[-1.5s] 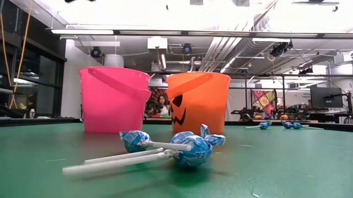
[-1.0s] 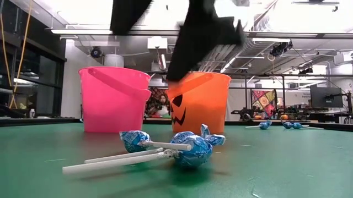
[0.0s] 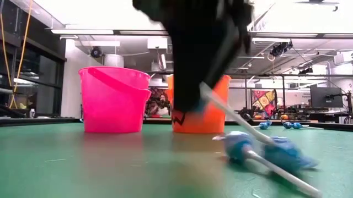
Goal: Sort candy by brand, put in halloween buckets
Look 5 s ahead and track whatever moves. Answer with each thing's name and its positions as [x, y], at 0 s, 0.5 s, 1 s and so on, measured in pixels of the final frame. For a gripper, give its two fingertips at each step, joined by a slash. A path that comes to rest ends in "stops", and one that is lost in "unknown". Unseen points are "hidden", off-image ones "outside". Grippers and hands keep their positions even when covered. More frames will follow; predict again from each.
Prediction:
blue wrapped lollipop: [270, 143] [270, 147] [270, 151] [269, 156] [269, 156] [269, 156] [266, 155] [259, 154] stops
blue wrapped lollipop: [262, 125] [262, 125] [262, 125] [262, 125] [262, 125] [262, 125] [264, 126] [265, 121] [255, 99] [177, 51] [128, 52]
robot's left gripper: outside outside outside outside [101, 24]/[107, 17] [116, 60]/[120, 55] [122, 70]/[127, 65] [128, 68]/[133, 63] [116, 61]/[120, 56] [125, 20]/[127, 12] [124, 9]/outside
robot's right gripper: [181, 119]/[186, 119] [106, 29]/[111, 32] [109, 48]/[119, 54] [133, 49]/[145, 54] [196, 72]/[205, 72] [254, 107]/[274, 111] [258, 126]/[279, 130] [267, 131]/[276, 132] [255, 104]/[255, 104] [182, 41]/[182, 41] [114, 50]/[114, 50]

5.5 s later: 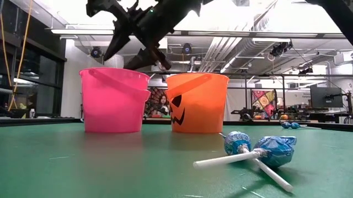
blue wrapped lollipop: [259, 154] [259, 154] [259, 154] [259, 154] [259, 154] hidden hidden [136, 54] hidden hidden hidden
blue wrapped lollipop: [249, 154] [249, 154] [249, 154] [247, 154] [243, 154] [239, 153] stops
robot's left gripper: [119, 12]/[121, 1] [111, 20]/[113, 10] [110, 21]/[114, 12] [110, 16]/[114, 5] [110, 16]/[114, 4] [110, 16]/[114, 5] [115, 8]/outside [117, 6]/outside [117, 14]/[123, 5] [127, 32]/[134, 27] [162, 53]/[164, 45]
robot's right gripper: [106, 60]/[121, 72] [176, 27]/[192, 45] outside/[330, 77] [342, 116]/[264, 116] [313, 172]/[255, 155] [299, 115]/[298, 115] [187, 0]/[187, 0] [143, 59]/[143, 59] [134, 48]/[138, 58] [208, 67]/[213, 72] [287, 107]/[300, 106]

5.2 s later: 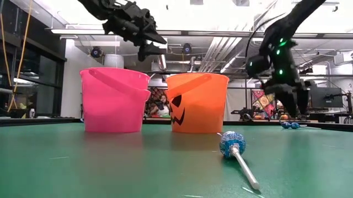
blue wrapped lollipop: [299, 127] [299, 126] [298, 126] [258, 101] [208, 70] [158, 38] [129, 53] hidden hidden hidden hidden
robot's left gripper: [164, 52]/[165, 43] [166, 52]/[168, 43] [166, 54]/[168, 45] [164, 45]/[165, 35] [158, 31]/[159, 20] [149, 4]/outside [114, 17]/[115, 6] [92, 44]/[97, 39] [82, 110]/[89, 111] [84, 125]/[91, 126] [86, 109]/[87, 109]
robot's right gripper: [294, 117]/[304, 114] [305, 131]/[310, 126] [303, 130]/[304, 130] [305, 119]/[305, 119] [215, 37]/[215, 37] [157, 35]/[157, 35] [122, 61]/[125, 64] [139, 29]/[150, 43] [210, 10]/[219, 18] [239, 0]/[249, 6] outside

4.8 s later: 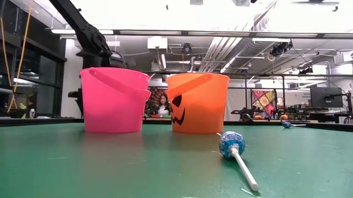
blue wrapped lollipop: [290, 125] [290, 125] [290, 125] [290, 125] [290, 125] [291, 125] [292, 125] [222, 65] hidden hidden hidden
dark wrapped lollipop: hidden [96, 61] [109, 57] hidden hidden hidden hidden hidden hidden hidden hidden
robot's left gripper: [88, 122]/[89, 122] [97, 67]/[98, 66] [113, 59]/[114, 56] [109, 62]/[112, 49] [109, 43]/[116, 30] [109, 45]/[117, 32] [106, 39]/[112, 23] [91, 11]/outside outside outside outside
robot's right gripper: outside/[252, 3] outside outside/[264, 2] [258, 29]/[273, 32] [269, 110]/[285, 112] [283, 123]/[298, 126] [291, 130]/[295, 130] [233, 81]/[235, 83] [137, 35]/[140, 39] [110, 52]/[123, 63] [171, 33]/[184, 40]

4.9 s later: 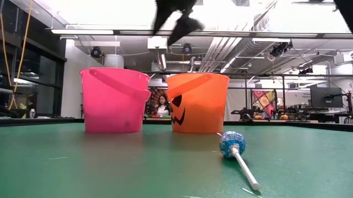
blue wrapped lollipop: [236, 153] [236, 153] [236, 153] [236, 153] [236, 153] [212, 120] [142, 1] hidden hidden hidden hidden
robot's left gripper: outside outside [205, 52]/[171, 57] [254, 100]/[208, 119] [263, 140]/[217, 160] [216, 123]/[210, 124] outside [119, 53]/[120, 47] [117, 16]/outside outside [89, 19]/[89, 19]
robot's right gripper: [148, 39]/[162, 49] outside/[246, 1] outside/[265, 5] [265, 15]/[276, 22] [263, 10]/[276, 18] [258, 7]/[271, 16] [256, 8]/[268, 16] [254, 8]/[267, 15] [269, 14]/[279, 20] [318, 31]/[320, 33] [323, 18]/[323, 18]

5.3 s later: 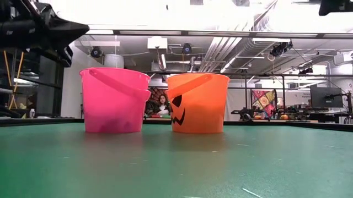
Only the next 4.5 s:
robot's left gripper: [89, 28]/[89, 28] [87, 29]/[87, 29] [88, 30]/[88, 30] [88, 30]/[88, 30] [88, 30]/[88, 30] [88, 30]/[88, 30] [88, 35]/[88, 35] stops
robot's right gripper: [325, 14]/[325, 14] [303, 30]/[303, 30] [292, 34]/[292, 34] [283, 50]/[283, 50] stops

